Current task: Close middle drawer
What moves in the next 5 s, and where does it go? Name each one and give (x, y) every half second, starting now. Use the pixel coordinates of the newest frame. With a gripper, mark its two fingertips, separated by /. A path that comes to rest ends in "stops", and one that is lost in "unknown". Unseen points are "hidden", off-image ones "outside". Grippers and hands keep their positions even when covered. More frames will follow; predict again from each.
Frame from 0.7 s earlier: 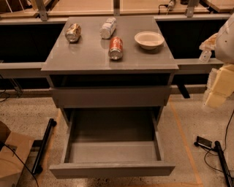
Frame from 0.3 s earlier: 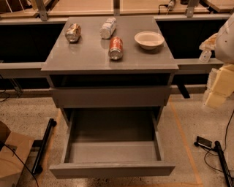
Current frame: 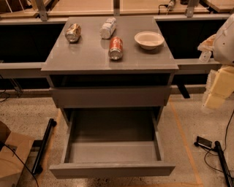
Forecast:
grey drawer: (112, 144) (112, 144) (112, 144) (112, 144) (112, 144) (112, 144) (112, 144) (112, 144) (112, 144) (112, 140) (112, 128)
robot gripper: (198, 49)/(204, 110) (189, 70)/(196, 118) (183, 98)/(187, 121) (181, 118)/(182, 122) (178, 132)/(179, 135) (171, 150)/(172, 153) (161, 163)/(162, 166) (159, 167)/(161, 169) (156, 173)/(158, 176) (153, 175)/(155, 179) (149, 168)/(151, 172)

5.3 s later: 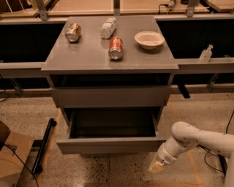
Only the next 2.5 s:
grey drawer: (112, 128) (112, 128) (112, 124) (112, 120) (112, 117) (112, 114)
robot gripper: (149, 168)/(150, 171) (140, 152)/(142, 155) (135, 141)/(136, 144) (132, 135)/(133, 137) (130, 132)/(131, 135) (129, 129)/(130, 132)

